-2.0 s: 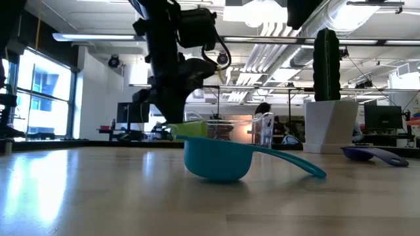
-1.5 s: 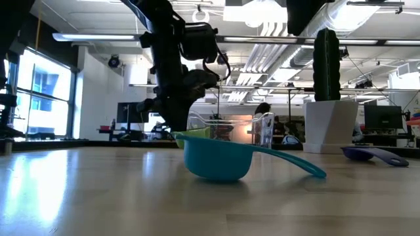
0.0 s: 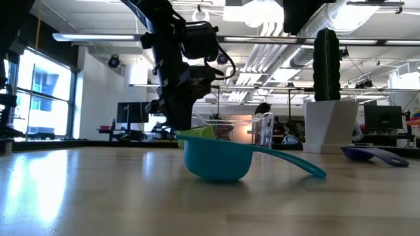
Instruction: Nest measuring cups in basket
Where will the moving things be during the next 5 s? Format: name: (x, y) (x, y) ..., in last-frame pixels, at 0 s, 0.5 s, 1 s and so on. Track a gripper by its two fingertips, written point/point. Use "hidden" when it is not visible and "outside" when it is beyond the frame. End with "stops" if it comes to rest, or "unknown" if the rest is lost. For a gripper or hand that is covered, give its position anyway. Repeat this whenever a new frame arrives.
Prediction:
green measuring cup: (196, 138) (193, 146) (191, 148) (191, 148) (191, 148) (191, 148) (191, 148) (191, 148) (204, 117) (254, 95) (313, 78)
robot's left gripper: (186, 136)/(187, 136) (183, 136)/(187, 134) (167, 108)/(171, 105) (140, 76)/(141, 73) (122, 49)/(123, 46) (114, 33)/(115, 29) (111, 33)/(112, 29) (108, 34)/(110, 30) (108, 35)/(110, 31) (96, 40)/(97, 38) (91, 33)/(92, 31)
robot's right gripper: (288, 33)/(293, 36) (288, 33)/(294, 36) (262, 25)/(270, 29) (226, 25)/(237, 33) (209, 67)/(220, 72) (198, 107)/(212, 110) (195, 141)/(210, 141) (204, 150)/(205, 150) (210, 120)/(210, 120) (216, 68)/(216, 68) (277, 82)/(277, 82)

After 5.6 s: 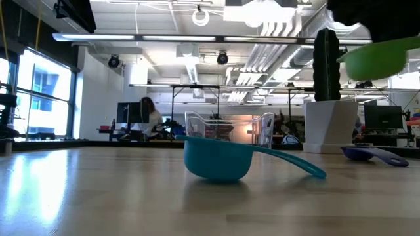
green measuring cup: (383, 58) (416, 64) hidden hidden hidden hidden hidden hidden hidden hidden hidden
robot's left gripper: (93, 32)/(95, 30) (97, 32)/(99, 29) (99, 36)/(102, 33) (101, 40)/(104, 37) (102, 40)/(105, 38) (102, 40)/(105, 38) (102, 41)/(105, 38) (102, 39)/(105, 36) (133, 27)/(136, 21) (186, 34)/(188, 26) (205, 82)/(208, 75)
robot's right gripper: (380, 74)/(380, 74) outside outside outside outside outside outside outside outside outside outside

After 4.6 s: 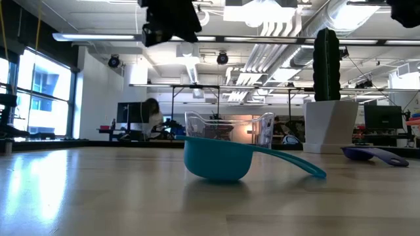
teal measuring cup: (234, 158) (234, 158) (234, 158) (231, 158) (232, 151) (263, 114) (285, 60) (272, 53) (267, 54) (271, 45) (270, 47)
robot's left gripper: (195, 40)/(198, 32) (207, 89)/(211, 82) (209, 138)/(213, 134) (210, 160)/(214, 157) (215, 158)/(215, 158) (249, 128)/(250, 128) (269, 70)/(269, 70) (247, 73)/(248, 73) (247, 74)/(247, 73) (253, 64)/(254, 63) (252, 65)/(252, 64)
robot's right gripper: outside outside outside outside (414, 82)/outside (387, 56)/(391, 66) outside outside/(292, 2) (289, 4)/(276, 16) (282, 26)/(267, 35) (271, 33)/(268, 35)

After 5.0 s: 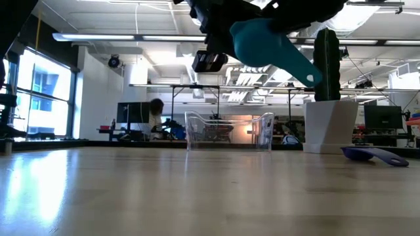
teal measuring cup: (270, 47) (287, 55) (314, 66) (365, 52) (396, 43) hidden (418, 73) hidden hidden hidden hidden
robot's left gripper: (252, 65)/(252, 64) (253, 68)/(256, 63) (253, 61)/(258, 51) (253, 60)/(257, 51) (250, 61)/(255, 52) stops
robot's right gripper: (271, 33)/(268, 35) (270, 39)/(269, 40) (292, 51)/(292, 51) (335, 34)/(335, 35) (398, 31)/(398, 31) outside outside outside outside outside outside

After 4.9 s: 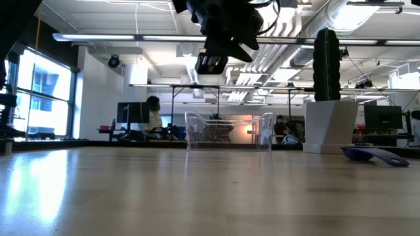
robot's left gripper: (249, 61)/(254, 52) (249, 61)/(254, 51) (238, 64)/(243, 55) (222, 5)/outside outside outside outside outside stops
robot's right gripper: outside outside outside outside/(415, 48) (365, 33)/(368, 35) (349, 45)/(353, 47) (355, 88)/(360, 89) (341, 111)/(350, 114) (342, 137)/(352, 137) (344, 153)/(351, 151) (348, 154)/(349, 154)

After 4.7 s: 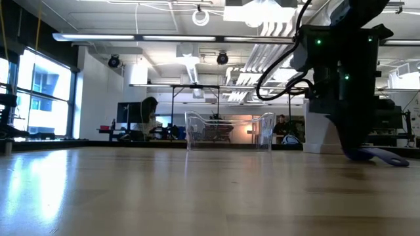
purple measuring cup: (371, 155) (373, 147) (378, 74) hidden hidden hidden hidden hidden hidden hidden hidden
robot's left gripper: outside outside outside outside outside outside outside outside outside outside (87, 12)/(82, 4)
robot's right gripper: (345, 154)/(350, 153) (350, 146)/(350, 146) (364, 73)/(364, 73) outside outside outside outside (373, 2)/(366, 8) (314, 11)/(313, 14) (291, 13)/(293, 17) (280, 17)/(284, 21)

